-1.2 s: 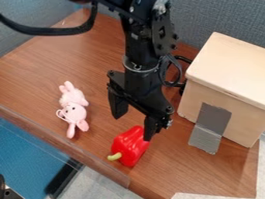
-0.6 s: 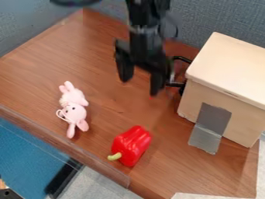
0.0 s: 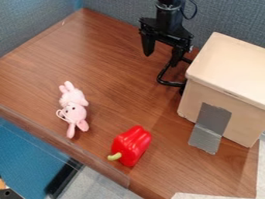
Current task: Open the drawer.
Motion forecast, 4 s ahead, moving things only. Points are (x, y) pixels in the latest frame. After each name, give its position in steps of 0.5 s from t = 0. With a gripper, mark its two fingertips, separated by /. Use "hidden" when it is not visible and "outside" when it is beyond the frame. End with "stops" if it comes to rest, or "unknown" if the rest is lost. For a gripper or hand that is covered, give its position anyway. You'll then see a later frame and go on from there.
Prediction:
wooden drawer with red front: (225, 87) (225, 87) (222, 86) (212, 82) (199, 78) (189, 75) (182, 72) (175, 70) (171, 69)
black robot gripper: (147, 56)/(173, 66) (139, 71)/(164, 80) (145, 81)/(158, 85) (141, 81)/(148, 83) (129, 76)/(135, 79) (119, 73)/(126, 76) (113, 71)/(119, 74) (106, 70)/(113, 72) (102, 69)/(108, 71)

